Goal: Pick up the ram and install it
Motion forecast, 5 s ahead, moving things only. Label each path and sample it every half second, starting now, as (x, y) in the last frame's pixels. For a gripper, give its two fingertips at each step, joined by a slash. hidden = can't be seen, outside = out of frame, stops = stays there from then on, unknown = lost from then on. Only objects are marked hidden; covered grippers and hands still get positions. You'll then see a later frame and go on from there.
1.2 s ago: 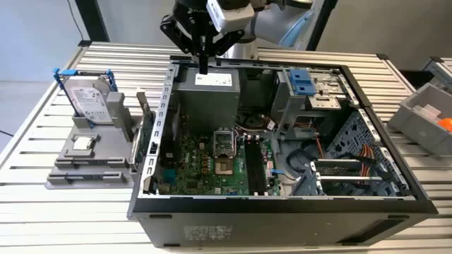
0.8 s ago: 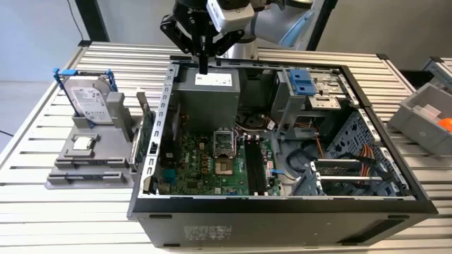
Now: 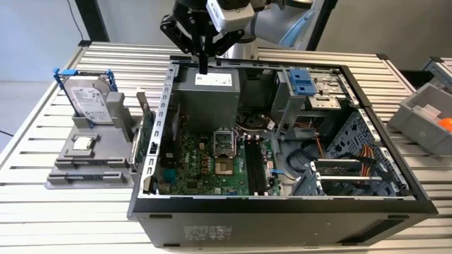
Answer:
gripper: (204, 71)/(204, 71) (204, 71)/(204, 71) (202, 71)/(202, 71) (200, 71)/(200, 71) (198, 71)/(198, 71) (197, 71)/(197, 71) (195, 71)/(195, 71) (193, 71)/(193, 71) stops

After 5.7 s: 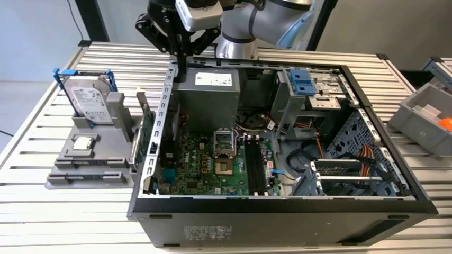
gripper: (184, 70)/(184, 70) (182, 70)/(182, 70) (179, 70)/(179, 70) (176, 70)/(176, 70) (173, 70)/(173, 70) (171, 70)/(171, 70) (168, 70)/(168, 70) (166, 70)/(166, 70) (164, 70)/(164, 70) stops

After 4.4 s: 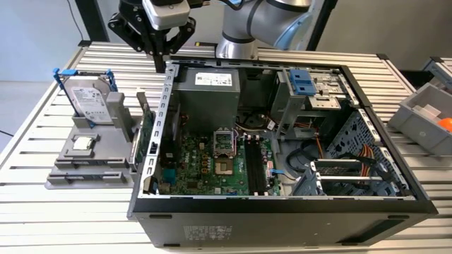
gripper: (162, 70)/(162, 70) (160, 69)/(160, 69) (159, 69)/(159, 69) (158, 69)/(158, 69) (157, 69)/(157, 69) (156, 69)/(156, 69) (155, 69)/(155, 69) (153, 69)/(153, 69) (152, 69)/(152, 69) stops

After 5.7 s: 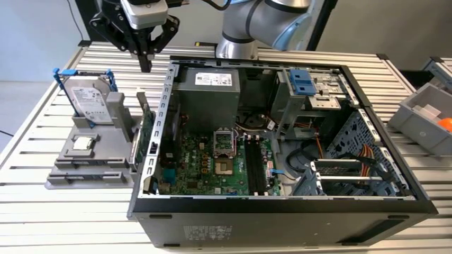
gripper: (148, 69)/(148, 69) (145, 69)/(145, 69) (140, 69)/(140, 69) (136, 69)/(136, 69) (133, 68)/(133, 68) (130, 68)/(130, 68) (128, 68)/(128, 68) (127, 68)/(127, 68) (125, 68)/(125, 68) stops

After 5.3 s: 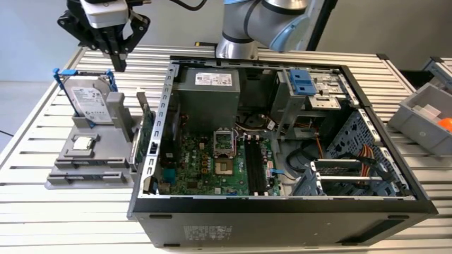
gripper: (121, 68)/(121, 68) (120, 68)/(120, 68) (118, 68)/(118, 68) (116, 68)/(116, 68) (115, 68)/(115, 68) (115, 68)/(115, 68) (115, 68)/(115, 68) (113, 68)/(113, 68) (110, 68)/(110, 68) (107, 67)/(107, 67) (102, 67)/(102, 67)

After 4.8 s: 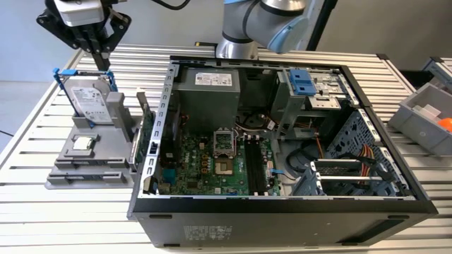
gripper: (105, 67)/(105, 67) (100, 66)/(100, 66) (96, 66)/(96, 66) (91, 66)/(91, 66) (88, 65)/(88, 65) (85, 65)/(85, 65) (81, 65)/(81, 65) (78, 65)/(78, 65) (77, 65)/(77, 65) stops

